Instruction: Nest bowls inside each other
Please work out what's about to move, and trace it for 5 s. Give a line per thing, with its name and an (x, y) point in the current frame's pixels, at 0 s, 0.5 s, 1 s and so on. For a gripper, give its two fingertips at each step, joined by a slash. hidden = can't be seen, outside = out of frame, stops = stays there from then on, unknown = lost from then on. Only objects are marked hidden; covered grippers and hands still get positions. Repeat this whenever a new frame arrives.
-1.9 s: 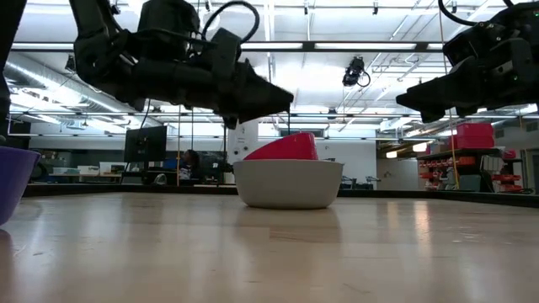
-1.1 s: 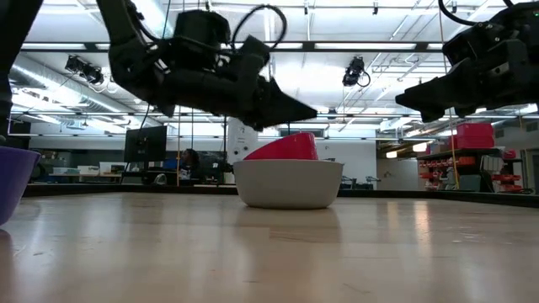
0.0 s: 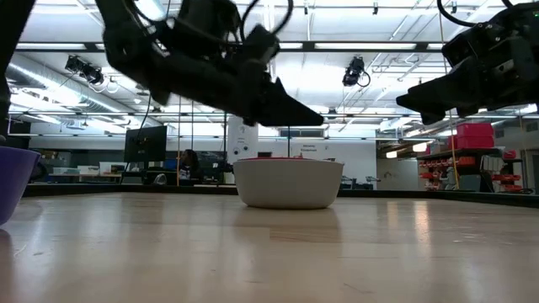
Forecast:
purple bowl: (7, 185) (7, 185) (7, 185) (7, 185) (7, 185) (7, 185) (7, 185) (7, 185) (7, 185) (32, 162) (161, 122)
robot's left gripper: (320, 120)/(320, 120) (224, 92)/(223, 92) (109, 108)/(94, 101) (68, 110)/outside (51, 153)/outside (52, 163)/outside (49, 170)/outside (40, 171)/outside (33, 175)/(2, 163) (67, 158)/(66, 158) (183, 98)/(183, 98)
robot's right gripper: (407, 95)/(396, 103) (417, 91)/(401, 101) (425, 86)/(403, 101) (429, 88)/(406, 105) (429, 87)/(406, 105) (438, 85)/(413, 102) (437, 90)/(416, 104) (435, 93)/(418, 105) stops

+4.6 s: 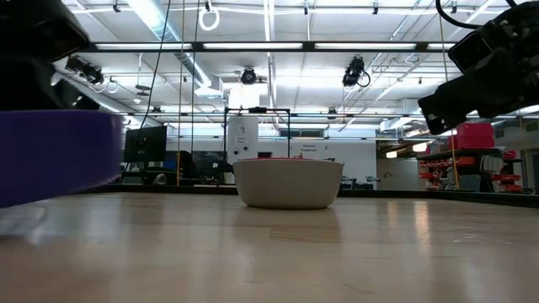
purple bowl: (38, 157) (192, 114) (231, 92) (265, 113) (275, 138) (270, 148) (267, 155) (266, 150) (269, 155) (273, 163) (274, 165)
large white bowl: (288, 183) (288, 183) (288, 183) (288, 183) (288, 183) (285, 183) (278, 183) stops
robot's left gripper: (94, 143)/(93, 143) (198, 96)/(198, 96) (234, 82)/(234, 82) (265, 105)/(265, 105) (269, 128)/(269, 128) (266, 145)/(266, 145) (265, 146)/(266, 146) (267, 146)/(267, 146) (268, 149)/(268, 149) (273, 161)/(273, 160) (273, 162)/(277, 155)
robot's right gripper: (437, 95)/(418, 107) (435, 96)/(419, 106) (436, 102)/(422, 111) (437, 100)/(420, 111) (439, 103)/(421, 116) (438, 104)/(421, 115) (439, 103)/(421, 116) (440, 102)/(420, 117) (441, 102)/(419, 117) (442, 104)/(422, 119) (445, 103)/(420, 122)

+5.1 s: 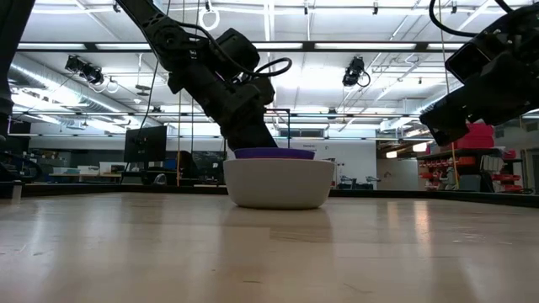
robot's left gripper: (273, 162)/(277, 154) (271, 160)/(274, 150) (267, 139)/(271, 132) (251, 138)/(254, 134) (215, 14)/outside (140, 50)/(121, 29) (118, 20)/outside (140, 36)/(111, 1) (138, 53)/(110, 21) (143, 70)/(119, 42) (138, 80)/(110, 53)
robot's right gripper: (445, 103)/(420, 123) (447, 103)/(419, 125) (447, 104)/(420, 125) (441, 111)/(417, 131) (434, 42)/(411, 62) (457, 19)/(438, 35) (471, 10)/(452, 24) (485, 4)/(467, 15) (488, 42)/(467, 52) (502, 48)/(473, 62) (487, 55)/(456, 68)

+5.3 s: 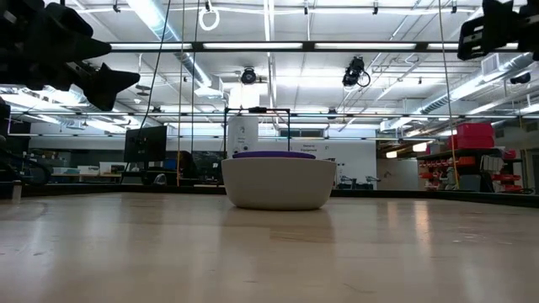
robot's left gripper: (138, 81)/(110, 54) (138, 82)/(111, 55) (135, 70)/(104, 35) (140, 70)/(116, 42) (139, 81)/(117, 54) (137, 81)/(111, 55) (137, 81)/(111, 55) (136, 81)/(108, 56) (137, 77)/(108, 55) stops
robot's right gripper: outside/(484, 10) (478, 47)/(445, 61) (479, 47)/(443, 61) (481, 46)/(441, 63) (479, 53)/(438, 72) (475, 61)/(439, 77) (505, 45)/(464, 61) (481, 63)/(453, 75) (474, 69)/(451, 78) stops

